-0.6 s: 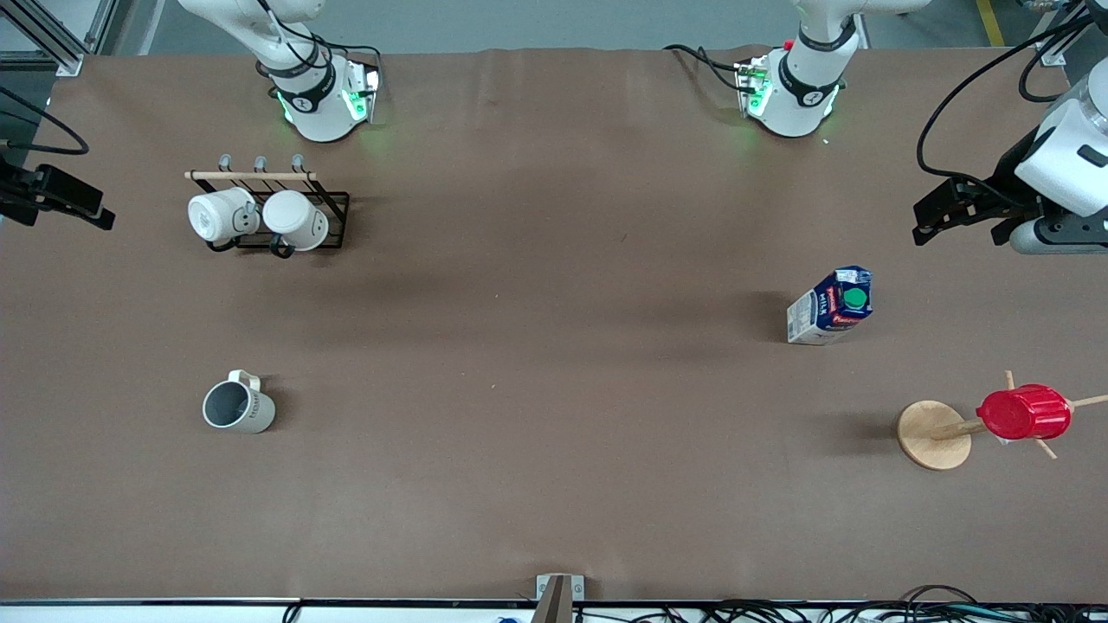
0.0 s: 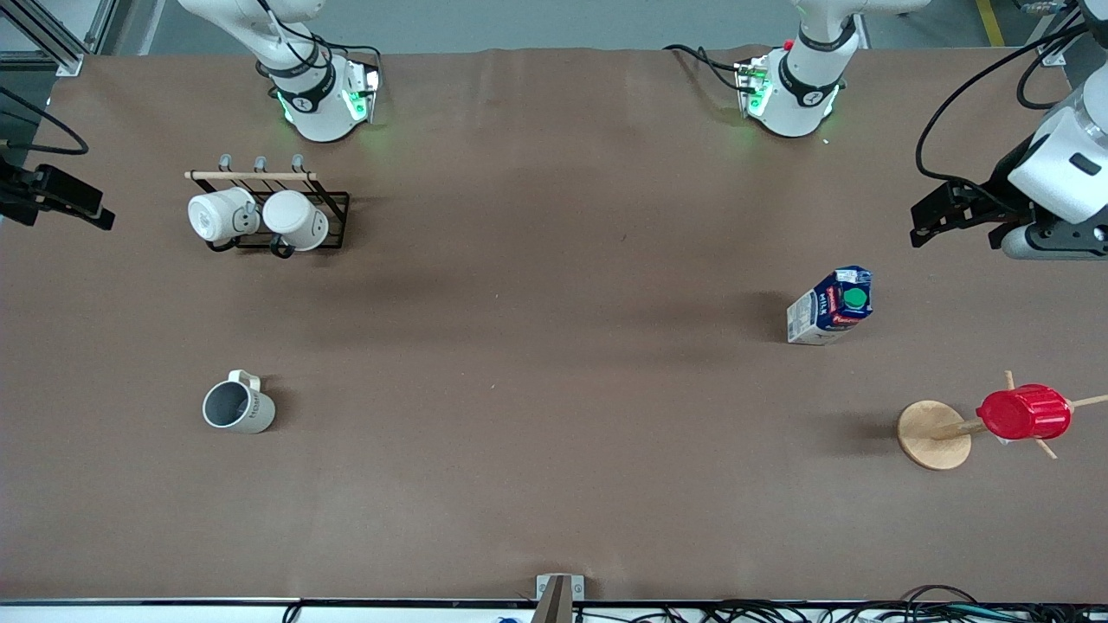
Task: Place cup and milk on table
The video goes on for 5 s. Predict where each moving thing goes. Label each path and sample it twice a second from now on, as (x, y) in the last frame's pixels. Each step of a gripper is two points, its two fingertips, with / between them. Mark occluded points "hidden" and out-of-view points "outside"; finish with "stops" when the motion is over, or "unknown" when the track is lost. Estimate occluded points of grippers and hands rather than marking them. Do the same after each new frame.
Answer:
grey mug: (239, 403) (239, 403) (239, 403) (239, 403) (242, 404) (247, 404) (343, 382) (439, 360) (518, 341) (538, 334) (538, 337)
blue and white milk carton: (829, 306) (829, 306) (829, 306) (829, 306) (829, 306) (829, 307) (822, 324) (815, 341) (790, 356) (696, 360) (640, 344)
robot's left gripper: (916, 242)/(988, 243) (892, 275)/(960, 276) (853, 309)/(909, 310) (839, 304)/(891, 305) (833, 302)/(884, 304) (829, 301)/(878, 303) (839, 302)/(859, 303) (851, 319)/(869, 320) (812, 348)/(832, 352) (711, 343)/(730, 348) (656, 326)/(675, 330)
robot's right gripper: (38, 219)/(109, 223) (65, 303)/(129, 304) (140, 385)/(193, 385) (182, 402)/(230, 400) (205, 409)/(231, 408) (223, 408)/(225, 408) (332, 384)/(334, 384) (450, 354)/(452, 354) (503, 337)/(505, 338) (518, 332)/(521, 333) (488, 334)/(524, 346)

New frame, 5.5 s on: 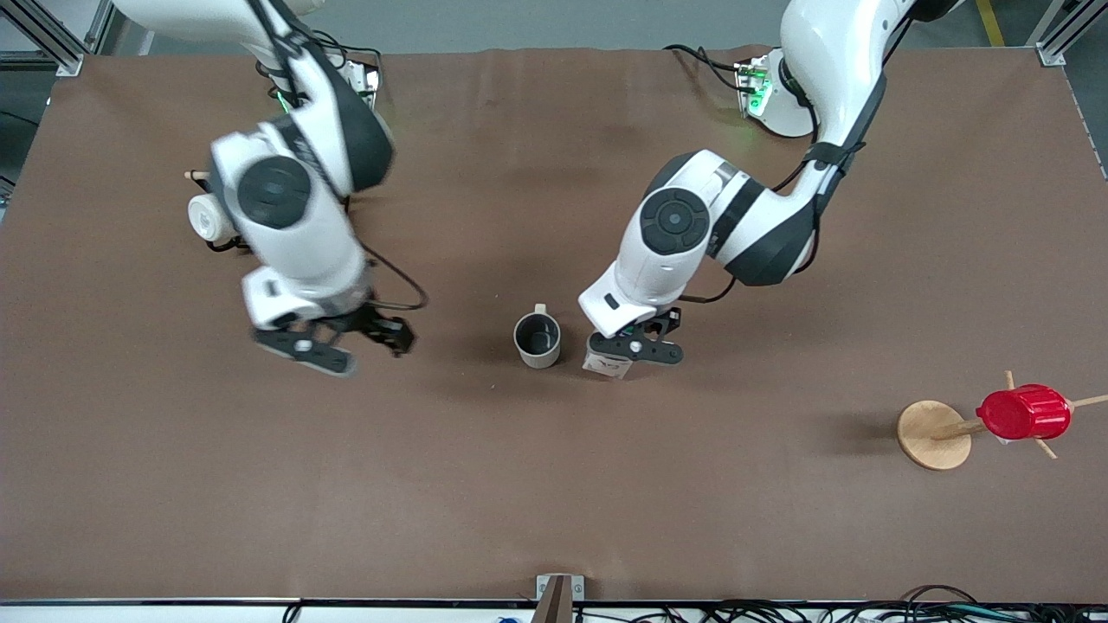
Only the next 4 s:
robot's left gripper: (615, 327)/(634, 330) (602, 322)/(620, 325) (595, 327)/(613, 329) (591, 328)/(617, 330) (605, 318)/(662, 319) (723, 296)/(790, 296) (833, 266)/(905, 269) (865, 264)/(938, 268) (870, 263)/(942, 265)
robot's right gripper: (334, 330)/(388, 350) (132, 289)/(197, 305) (29, 219)/(105, 231) stops

